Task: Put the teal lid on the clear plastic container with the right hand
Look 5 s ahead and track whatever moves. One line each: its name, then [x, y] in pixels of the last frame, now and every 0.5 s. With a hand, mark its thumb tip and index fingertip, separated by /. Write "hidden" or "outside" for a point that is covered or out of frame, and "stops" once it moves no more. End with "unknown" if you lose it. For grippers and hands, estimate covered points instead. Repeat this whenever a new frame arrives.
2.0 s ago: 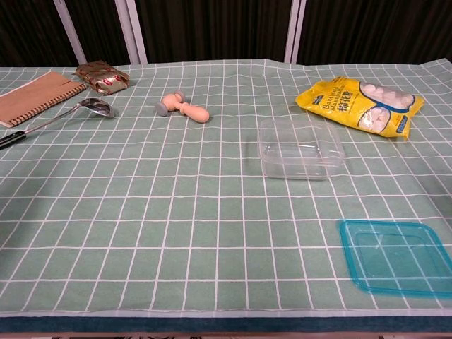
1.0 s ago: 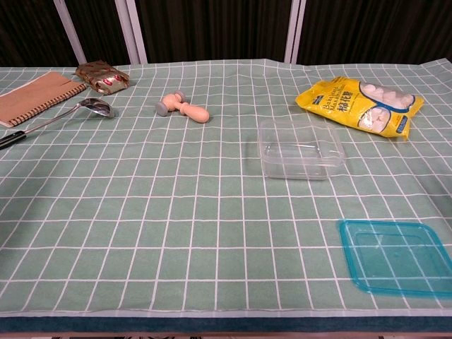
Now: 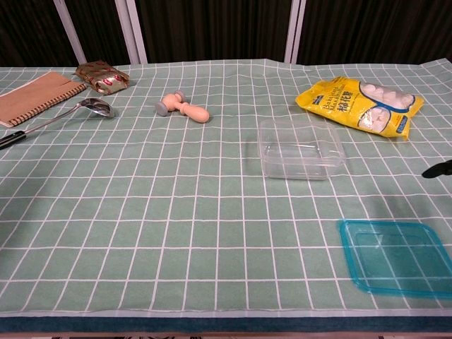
right robot hand: [451, 267]/[423, 175] [449, 278]/[400, 184] [437, 289]/[395, 195] [433, 297]/[394, 203] [423, 298]/[396, 209] [417, 300]/[393, 213] [414, 299]/[391, 215] [413, 303]/[390, 219] [410, 304]/[388, 220] [405, 301]/[386, 218] [404, 298]/[382, 217]

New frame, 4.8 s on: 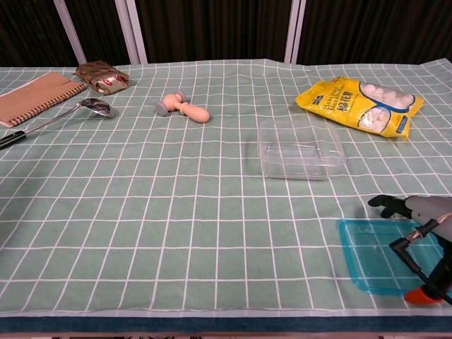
teal plastic lid: [399, 256] [398, 256] [398, 256] [398, 255] [398, 254] [403, 252] [407, 241] [429, 197] [437, 133] [410, 103] [379, 104]
right robot hand: [405, 297]/[383, 216] [402, 299]/[381, 218] [401, 299]/[381, 219] [400, 299]/[380, 219] [400, 297]/[381, 218] [404, 295]/[383, 216] [409, 284]/[387, 204] [432, 238]/[412, 162] [441, 170]/[425, 101] [412, 135]/[399, 76] [378, 130]/[367, 82]

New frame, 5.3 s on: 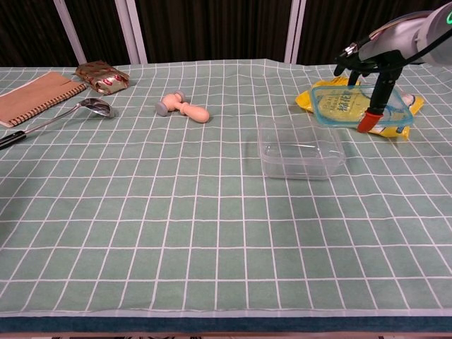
teal plastic lid: [361, 106] [334, 124] [323, 127] [307, 133] [301, 136] [300, 138] [301, 138] [304, 136] [301, 140] stops
right robot hand: [360, 130]/[350, 86] [332, 148]/[326, 104] [318, 151]/[318, 107] [303, 158]/[303, 112] [297, 161]/[297, 116] [296, 162]/[296, 117] [297, 162]/[296, 117] [301, 162]/[300, 117] [298, 164]/[296, 120] [295, 165]/[295, 119] [294, 166]/[294, 120]

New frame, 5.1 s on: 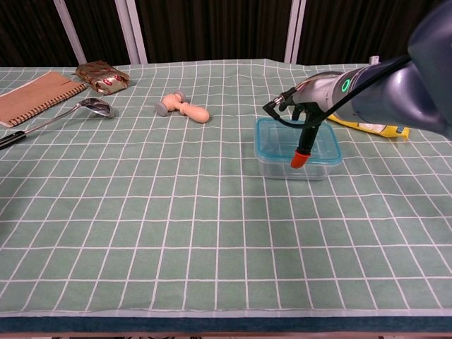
right robot hand: [294, 166]/[294, 120] [295, 166]/[294, 120] [297, 167]/[289, 116] [306, 163]/[290, 108] [315, 147]/[299, 99] [314, 108]/[307, 92] [323, 108]/[323, 106] [332, 133]/[331, 132] [323, 146]/[323, 144] [320, 152]/[320, 150] [320, 155]/[320, 153]

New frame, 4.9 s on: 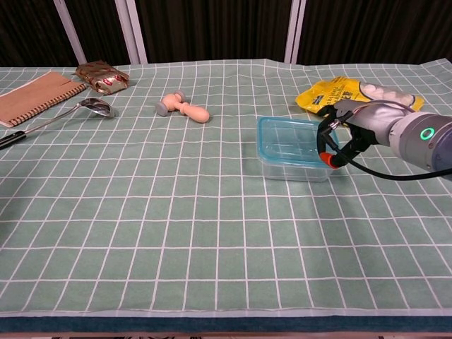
right robot hand: [321, 155]/[321, 153] [320, 139]/[320, 136] [319, 115]/[320, 112] [317, 116]/[317, 114] [317, 124]/[317, 122] [320, 128]/[321, 126] [316, 131]/[317, 129] [310, 132]/[310, 130] [302, 127]/[302, 125] [289, 127]/[289, 125] [274, 145]/[274, 143]

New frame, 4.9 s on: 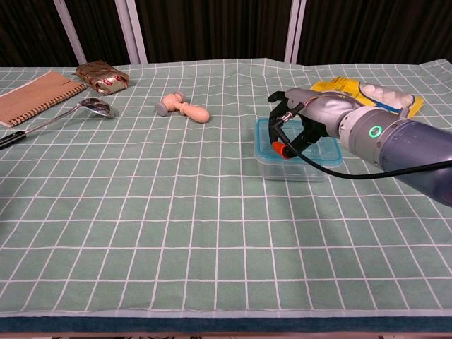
right robot hand: [273, 145]/[273, 143] [277, 146]/[277, 144] [276, 154]/[276, 151] [275, 157]/[275, 155] [281, 131]/[281, 129] [285, 117]/[285, 114] [276, 121]/[276, 119] [271, 123]/[272, 121] [269, 125]/[270, 122] [268, 126]/[269, 124] [269, 129]/[269, 126]

